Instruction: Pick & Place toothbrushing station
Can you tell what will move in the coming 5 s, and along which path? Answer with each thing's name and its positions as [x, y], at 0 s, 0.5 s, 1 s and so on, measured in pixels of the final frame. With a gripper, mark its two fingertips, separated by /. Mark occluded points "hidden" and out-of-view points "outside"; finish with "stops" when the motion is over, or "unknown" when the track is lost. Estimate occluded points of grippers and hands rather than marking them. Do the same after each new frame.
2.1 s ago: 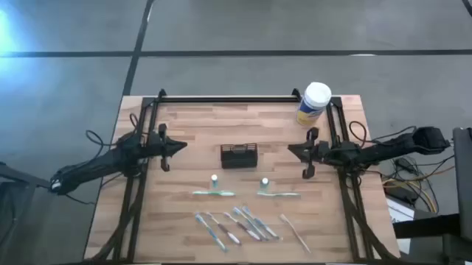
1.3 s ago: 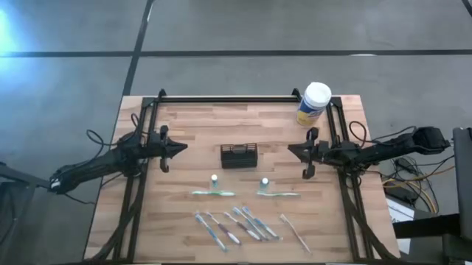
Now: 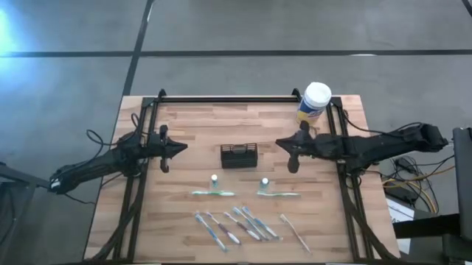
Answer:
teal toothpaste tube with white cap: [264, 184] [264, 184] [264, 184] [264, 184] [264, 184] [264, 184] [264, 184] [264, 182] [266, 177] [274, 169] [284, 163]
robot's right gripper: [275, 143]/[275, 142] [271, 162]/[272, 157] [264, 178]/[264, 167] [263, 184]/[264, 174] [265, 186]/[266, 176] [264, 186]/[265, 176] [263, 186]/[264, 178] [263, 184]/[263, 180] [265, 177]/[264, 172] [280, 169]/[280, 164] [294, 162]/[293, 157]

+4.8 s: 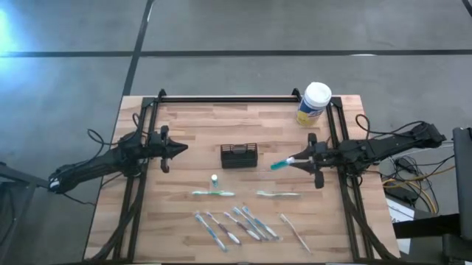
teal toothpaste tube with white cap: [282, 163] [286, 162] [287, 159] [275, 153] [251, 150] [240, 150] [239, 151] [238, 152] [238, 155] [238, 157] [236, 158]
robot's right gripper: [290, 163]/[290, 159] [296, 162]/[295, 158] [296, 161]/[295, 157] [281, 150]/[282, 145] [248, 153]/[248, 148] [239, 152]/[239, 147] [239, 150]/[239, 146] [239, 152]/[239, 148] [238, 154]/[239, 150] [237, 156]/[237, 152] [235, 160]/[235, 156]

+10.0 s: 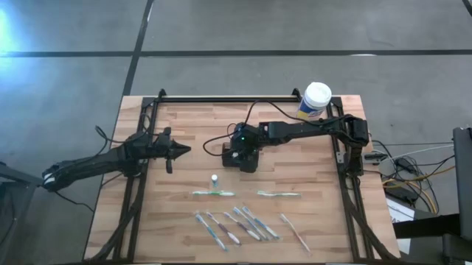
robot's right gripper: [234, 159]/[234, 152] [234, 158]/[234, 151] [236, 157]/[235, 150] [236, 156]/[236, 149] [236, 154]/[236, 147] [238, 143]/[239, 136] [284, 127]/[284, 126] [309, 136]/[309, 135] [309, 140]/[309, 140] [301, 144]/[301, 144] [301, 144]/[301, 143]

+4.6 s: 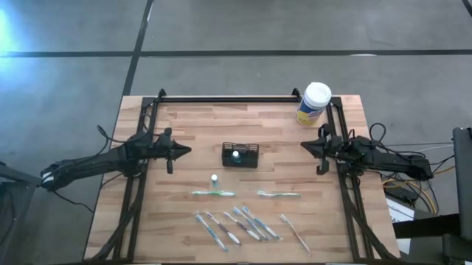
robot's left gripper: [191, 150]/[191, 151] [192, 148]/[192, 149] [197, 149]/[197, 149] [208, 163]/[208, 169] [217, 172]/[217, 184] [213, 177]/[214, 185] [215, 174]/[218, 180] [211, 169]/[219, 181] [212, 172]/[219, 184] [212, 172]/[219, 183] [215, 174]/[221, 183]

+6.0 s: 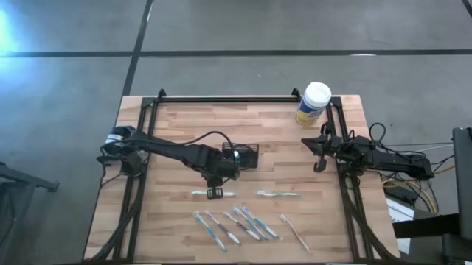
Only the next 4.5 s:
robot's left gripper: [220, 176]/[220, 181] [218, 177]/[217, 182] [218, 176]/[216, 182] [218, 173]/[216, 184] [214, 171]/[219, 183] [213, 172]/[218, 183] [214, 173]/[219, 181] [215, 175]/[217, 179] [216, 162]/[216, 167] [200, 152]/[200, 157]

